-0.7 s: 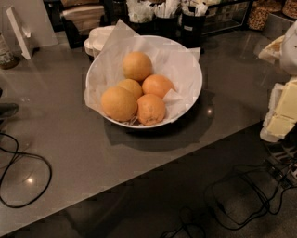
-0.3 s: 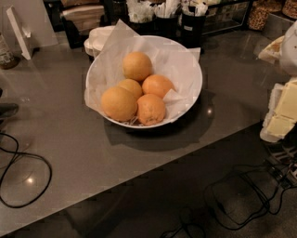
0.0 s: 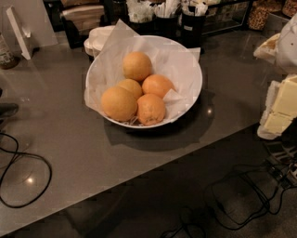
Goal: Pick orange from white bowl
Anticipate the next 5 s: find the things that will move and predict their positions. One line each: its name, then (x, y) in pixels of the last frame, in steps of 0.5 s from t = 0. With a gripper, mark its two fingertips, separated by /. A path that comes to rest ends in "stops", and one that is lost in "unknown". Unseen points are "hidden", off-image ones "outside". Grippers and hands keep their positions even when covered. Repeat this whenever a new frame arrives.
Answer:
robot gripper: (255, 54)/(265, 136) (217, 52)/(240, 127) (190, 44)/(216, 116) (168, 34)/(193, 103) (142, 40)/(169, 99) (131, 50)/(161, 105) (119, 56)/(151, 110) (107, 60)/(139, 115) (104, 69)/(129, 113) (104, 75)/(126, 111) (103, 76)/(127, 115)

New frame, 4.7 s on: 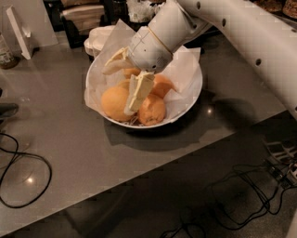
large orange: (119, 104) (119, 103) (119, 103) (118, 103) (118, 103) (118, 102) (117, 101) (120, 97) (126, 84) (138, 73) (167, 86)
robot gripper: (103, 73)/(128, 113) (103, 78)/(126, 116) (103, 83)/(125, 119) (103, 87)/(124, 122) (104, 88)/(124, 123) (106, 87)/(123, 121) (107, 87)/(121, 120) (110, 80)/(124, 117) (115, 61)/(129, 108) (125, 47)/(141, 101) (150, 64)/(172, 114)

